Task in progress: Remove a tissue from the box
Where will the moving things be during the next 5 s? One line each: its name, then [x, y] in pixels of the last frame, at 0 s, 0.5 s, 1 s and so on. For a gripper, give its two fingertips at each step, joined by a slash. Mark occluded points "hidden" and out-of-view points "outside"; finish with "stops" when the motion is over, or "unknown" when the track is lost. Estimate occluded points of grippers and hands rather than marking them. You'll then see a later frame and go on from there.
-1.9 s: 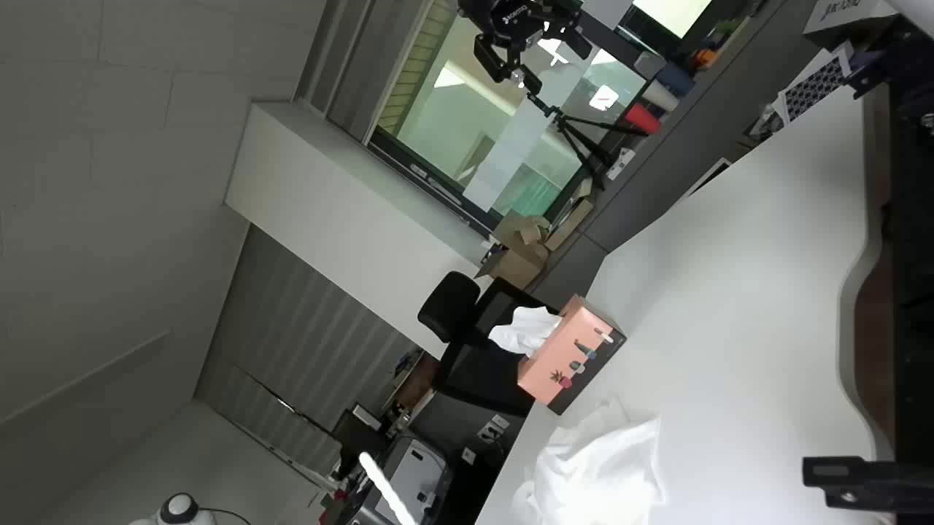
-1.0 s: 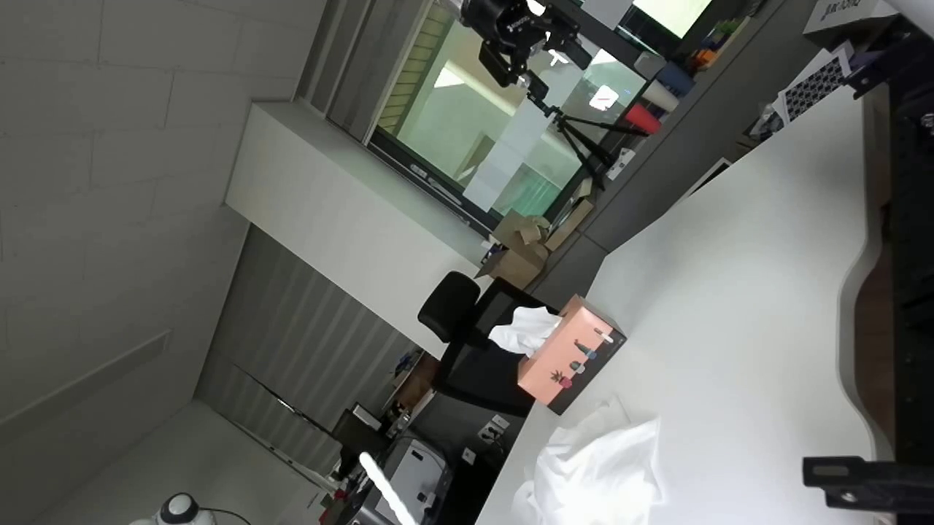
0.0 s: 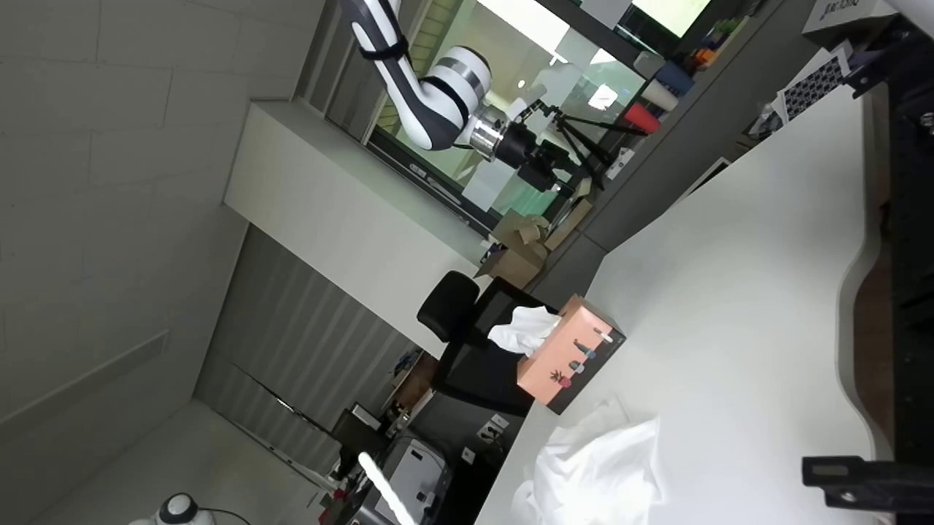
black robot gripper: [569, 193]/[587, 175] [571, 191]/[588, 175] [570, 202]/[586, 187] [568, 241]/[576, 231] [562, 285]/[567, 280] [543, 322]/[549, 316] [525, 332]/[531, 325] [522, 331]/[528, 324] [521, 331]/[527, 324] [522, 331]/[526, 324] [511, 332]/[515, 327]

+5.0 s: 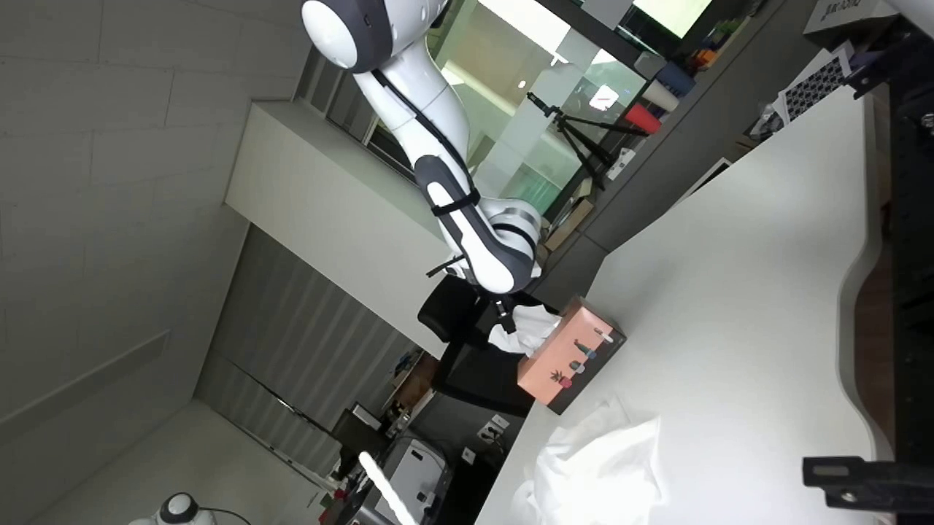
white tissue: [528, 332] [529, 332] [522, 333] [497, 335] [477, 343] [497, 366] [517, 389] [541, 410] [552, 420] [559, 427] [565, 435]
black robot gripper: [511, 332]/[515, 327] [519, 337]/[522, 333] [510, 336]/[513, 333] [472, 332]/[475, 329] [446, 343]/[449, 340] [466, 361]/[470, 358] [486, 379]/[491, 376] [508, 393]/[512, 390] [509, 394]/[513, 391] [519, 402]/[523, 399] [535, 413]/[539, 410]

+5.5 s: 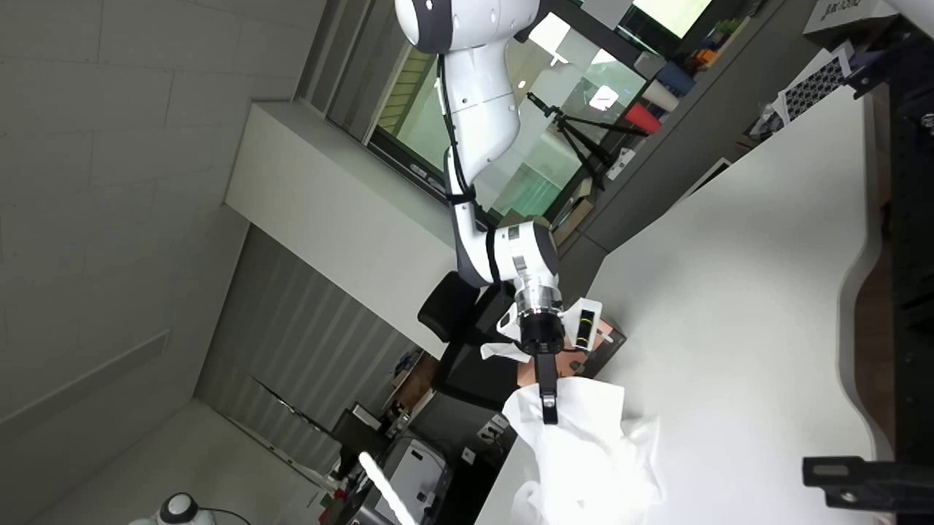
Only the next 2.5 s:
white tissue: [571, 442] [582, 447] [588, 450] [582, 446] [577, 444] [592, 436]
black robot gripper: [550, 423]/[553, 420] [568, 436]/[571, 433] [578, 440]/[581, 438] [570, 428]/[573, 425] [554, 425]/[556, 418] [521, 407]/[527, 389]

